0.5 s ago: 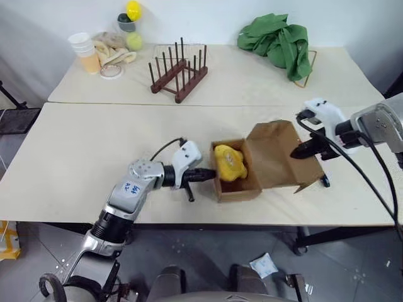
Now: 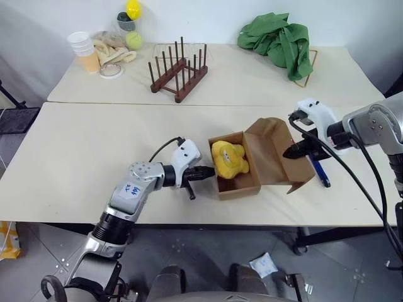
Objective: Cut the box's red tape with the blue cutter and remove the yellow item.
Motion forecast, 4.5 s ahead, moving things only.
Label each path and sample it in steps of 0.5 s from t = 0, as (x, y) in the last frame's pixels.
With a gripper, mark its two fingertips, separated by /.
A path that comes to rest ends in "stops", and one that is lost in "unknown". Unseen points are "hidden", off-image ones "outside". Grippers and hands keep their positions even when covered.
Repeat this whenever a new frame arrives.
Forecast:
brown cardboard box: (258, 160) (259, 162) (260, 164) (261, 165) (266, 160) (269, 160) (273, 141) (240, 121) (242, 117) (239, 116)
yellow plush toy: (229, 159) (228, 161) (228, 163) (228, 165) (232, 161) (235, 161) (237, 140) (203, 110) (115, 150) (118, 157)
left gripper: (215, 171)/(215, 173) (198, 163)/(199, 174) (180, 155)/(183, 174) (196, 143)/(198, 173) (227, 153)/(230, 171) (238, 155)/(238, 163) (236, 136)/(236, 140) (197, 106)/(197, 109) (111, 149)/(113, 152) (103, 147)/(122, 164)
right gripper: (283, 154)/(283, 157) (291, 152)/(290, 168) (299, 150)/(296, 179) (303, 148)/(299, 189) (303, 151)/(295, 192) (304, 153)/(295, 193) (301, 151)/(289, 188) (295, 142)/(282, 178) (269, 142)/(258, 181) (256, 148)/(249, 184)

